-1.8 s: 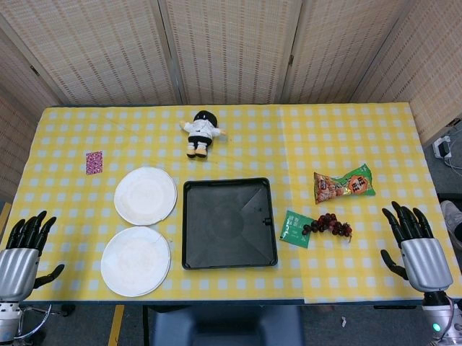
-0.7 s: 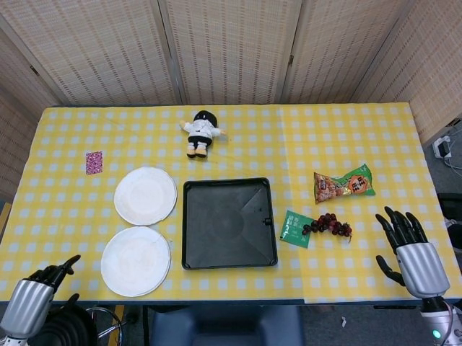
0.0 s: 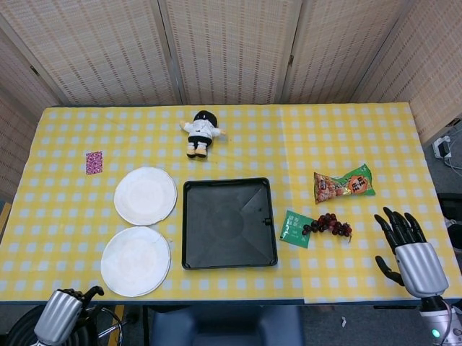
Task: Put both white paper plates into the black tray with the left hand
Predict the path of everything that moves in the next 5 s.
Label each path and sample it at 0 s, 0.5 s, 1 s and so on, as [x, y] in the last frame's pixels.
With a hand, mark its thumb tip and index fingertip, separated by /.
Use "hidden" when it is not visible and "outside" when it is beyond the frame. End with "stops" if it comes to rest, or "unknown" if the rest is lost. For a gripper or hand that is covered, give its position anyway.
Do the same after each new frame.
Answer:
white paper plate: [136, 261] [136, 261] [136, 261] [136, 261] [136, 261] [136, 261] [137, 261] [134, 255] [133, 246] [154, 236] [182, 228]
left robot hand: [100, 308]/[103, 293] [108, 308]/[112, 291] [115, 301]/[117, 288] [118, 296]/[119, 284] [119, 295]/[122, 281] [122, 294]/[124, 283] [124, 294]/[126, 284] [118, 286]/[120, 276] [117, 282]/[120, 272] [136, 271]/[140, 261] [164, 260]/[168, 252]
right robot hand: [377, 257]/[375, 215] [378, 257]/[376, 215] [379, 256]/[378, 214] [380, 255]/[379, 213] [382, 253]/[381, 211] [383, 252]/[383, 210] [382, 252]/[383, 210] [381, 252]/[382, 210] [381, 254]/[382, 212] [381, 256]/[381, 214] [386, 254]/[388, 212]

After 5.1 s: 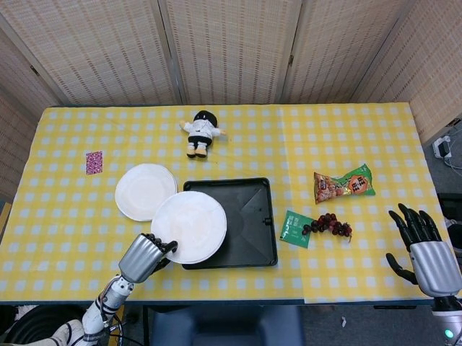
white paper plate: [188, 227] [211, 222] [223, 220] [231, 223] stops
left robot hand: [170, 258]/[174, 250] [191, 249]/[196, 241] [205, 244]/[210, 238] [214, 246]/[227, 232] [204, 250]/[227, 221] [167, 239]/[179, 213] [147, 226]/[154, 208] [145, 226]/[152, 209] [142, 222]/[146, 209] [141, 220]/[144, 209] [143, 220]/[144, 214]
right robot hand: [388, 254]/[390, 211] [390, 254]/[392, 210] [396, 254]/[401, 210] [398, 253]/[404, 209] [398, 254]/[403, 210] [392, 258]/[395, 214] stops

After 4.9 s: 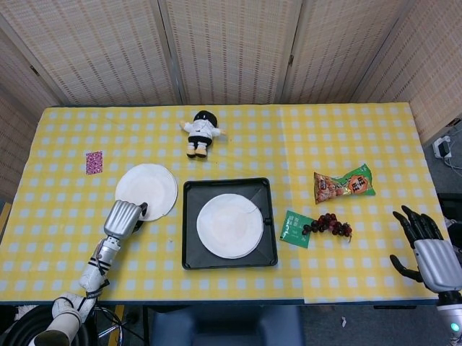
white paper plate: [146, 192] [148, 193] [144, 191] [155, 192] [200, 208] [231, 217] [239, 220] [238, 222] [237, 225] stops
left robot hand: [142, 220]/[144, 214] [144, 220]/[145, 214] [136, 215]/[136, 210] [143, 223]/[144, 217] [182, 237]/[187, 228] [211, 243]/[219, 234] [221, 244]/[229, 234] [221, 246]/[232, 231] [218, 250]/[234, 230] [201, 250]/[216, 225] [90, 248]/[85, 206]
right robot hand: [391, 255]/[393, 212] [390, 256]/[392, 212] [388, 258]/[389, 214] [383, 262]/[383, 218] [380, 267]/[378, 223] [383, 268]/[382, 223] [391, 267]/[393, 222] [395, 267]/[398, 221] [394, 267]/[397, 221] [387, 269]/[387, 223] [369, 263]/[365, 220]

